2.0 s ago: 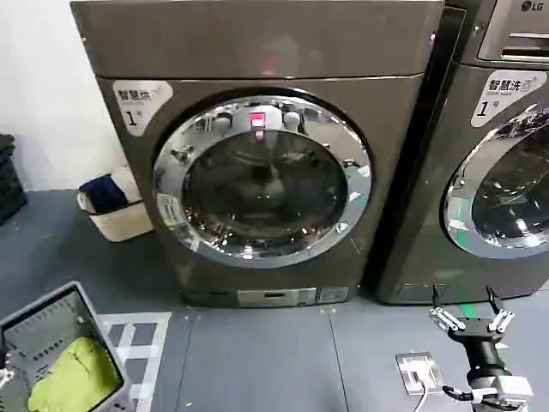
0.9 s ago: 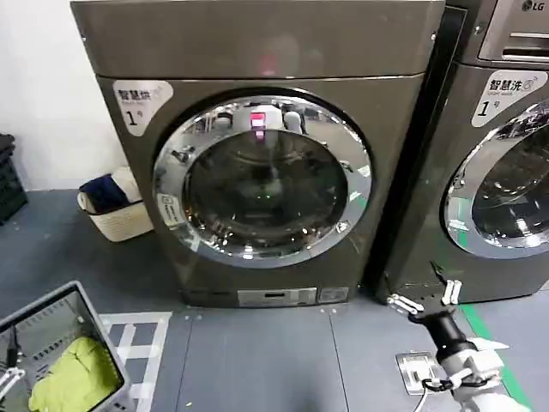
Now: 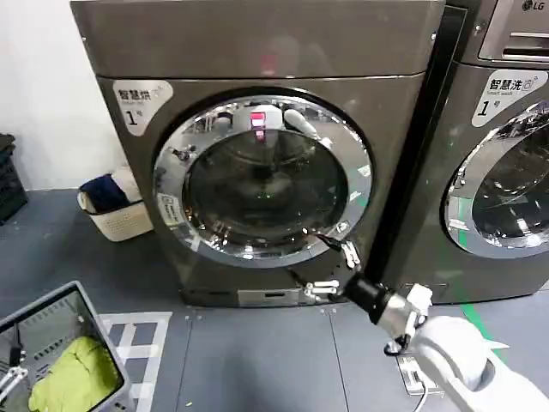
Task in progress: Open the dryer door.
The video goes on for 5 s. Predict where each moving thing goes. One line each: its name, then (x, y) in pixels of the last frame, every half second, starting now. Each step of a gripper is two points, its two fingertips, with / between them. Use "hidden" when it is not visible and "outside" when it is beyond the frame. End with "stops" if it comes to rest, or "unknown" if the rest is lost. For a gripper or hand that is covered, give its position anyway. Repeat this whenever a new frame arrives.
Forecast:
round chrome-rimmed glass dryer door: (262, 182) (262, 182) (262, 182) (262, 182) (262, 182) (262, 182) (262, 182) (261, 186) (260, 193) (261, 204) (264, 218)
left gripper: (0, 316)/(16, 323) (0, 317)/(21, 324) (0, 318)/(24, 326) (0, 318)/(27, 328) (0, 319)/(28, 329) (0, 319)/(29, 330) (0, 319)/(33, 330) (0, 315)/(45, 326) (3, 300)/(59, 312) (20, 272)/(86, 286) (53, 235)/(111, 252)
right gripper: (287, 270)/(315, 234) (251, 257)/(280, 222) (228, 248)/(256, 216) (206, 241)/(234, 211) (192, 240)/(218, 210) (178, 239)/(203, 209) (164, 239)/(189, 208) (154, 248)/(180, 214) (155, 271)/(180, 231) (166, 302)/(188, 254) (180, 338)/(199, 281)

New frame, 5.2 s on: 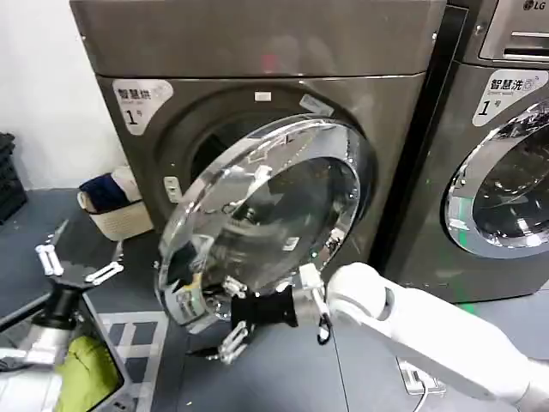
round chrome-rimmed glass dryer door: (265, 223) (271, 236) (277, 245) (296, 262) (373, 278) (435, 285) (458, 276) (471, 260) (472, 228) (469, 218) (470, 222)
left gripper: (67, 220)/(121, 239) (139, 218)/(188, 250) (202, 232)/(233, 268) (251, 239)/(279, 277) (302, 244)/(333, 286) (345, 244)/(368, 289) (371, 236)/(390, 280) (391, 226)/(408, 268) (395, 217)/(414, 257) (392, 212)/(410, 253) (341, 201)/(367, 238)
right gripper: (186, 353)/(203, 292) (227, 382)/(225, 312) (286, 361)/(293, 292) (358, 308)/(372, 258) outside outside outside outside outside outside outside

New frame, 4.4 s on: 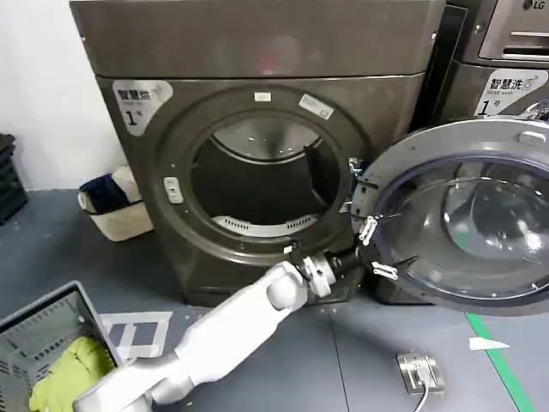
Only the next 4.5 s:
left gripper: (402, 215)/(419, 257) (351, 204)/(376, 241) (285, 199)/(318, 228) (160, 222)/(202, 227) (75, 298)/(111, 292) (73, 342)/(102, 340) (69, 353)/(96, 350) (69, 357)/(95, 354) (73, 359)/(95, 354) (87, 360)/(95, 358)

